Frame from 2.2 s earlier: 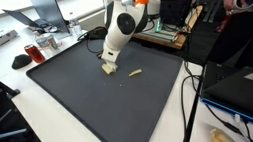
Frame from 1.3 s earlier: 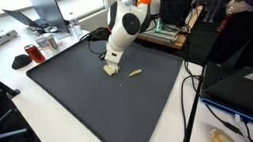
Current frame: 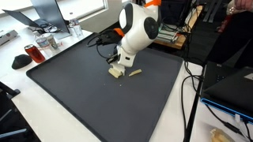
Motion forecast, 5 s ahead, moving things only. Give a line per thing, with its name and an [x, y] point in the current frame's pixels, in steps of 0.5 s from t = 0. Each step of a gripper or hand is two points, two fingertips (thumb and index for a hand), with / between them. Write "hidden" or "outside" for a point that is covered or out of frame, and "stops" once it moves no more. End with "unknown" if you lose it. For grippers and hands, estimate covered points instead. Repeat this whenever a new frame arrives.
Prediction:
white plastic scraper: [119, 68] [115, 66] [112, 65] [113, 65] [114, 65] [114, 66] [113, 65] [109, 63] [106, 60] [102, 57] [104, 53]
long banana piece: [114, 73] [111, 71] [108, 69] [109, 69] [109, 70] [110, 70] [109, 69] [106, 68] [104, 66] stops
short banana piece: [120, 70] [117, 68] [114, 67] [114, 67] [115, 67] [116, 67] [115, 67] [112, 65] [110, 63] [108, 63] [108, 63]
white VR controller: hidden hidden hidden hidden hidden [244, 7] [230, 7] [223, 5] [225, 1] hidden hidden
human hand: [245, 4]/[239, 8] [239, 4]/[234, 8] [243, 6]/[238, 9] outside outside [236, 7]/[230, 14] [224, 6]/[218, 12] [217, 4]/[211, 10] [218, 1]/[214, 4] outside outside
gripper: [110, 62]/[110, 62] [107, 60]/[107, 60] [104, 58]/[104, 58] [105, 58]/[105, 58] [107, 59]/[107, 59] [106, 59]/[107, 59] [105, 59]/[105, 59] [102, 57]/[102, 57] [98, 55]/[98, 54] [96, 53]/[97, 53] [93, 45]/[93, 44]

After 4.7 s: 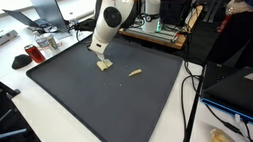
white plastic scraper: [101, 56] [106, 51] [114, 50] [121, 52] [123, 55] [122, 59] [119, 58] [118, 54] [120, 53] [121, 53] [122, 54]
gripper: [95, 51]/[95, 50] [96, 44]/[96, 44] [106, 47]/[107, 46] [113, 50]/[113, 50] [114, 54]/[114, 54] [115, 58]/[116, 58] [114, 56]/[115, 56] [113, 53]/[113, 53] [115, 54]/[116, 54] [114, 54]/[115, 54] [118, 55]/[119, 55]

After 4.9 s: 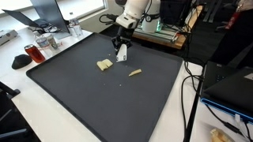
white plastic scraper: [122, 53] [123, 55] [124, 57] [122, 57] [111, 52] [106, 55] [101, 58] [94, 60] [89, 59] [84, 59] [83, 60]
gripper: [117, 55]/[118, 55] [121, 56]/[121, 56] [122, 59]/[122, 59] [121, 59]/[121, 59] [111, 53]/[112, 53] [105, 53]/[106, 53] [103, 58]/[103, 57] [97, 59]/[98, 59] [95, 58]/[95, 58] [92, 58]/[93, 58] [93, 60]/[93, 60]

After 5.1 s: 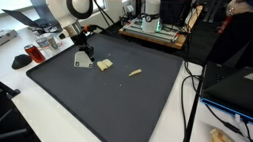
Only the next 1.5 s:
white plastic scraper: [83, 60] [85, 55] [89, 41] [103, 28]
gripper: [93, 61]/[93, 61] [94, 57]/[94, 57] [96, 45]/[96, 45] [102, 32]/[103, 32]

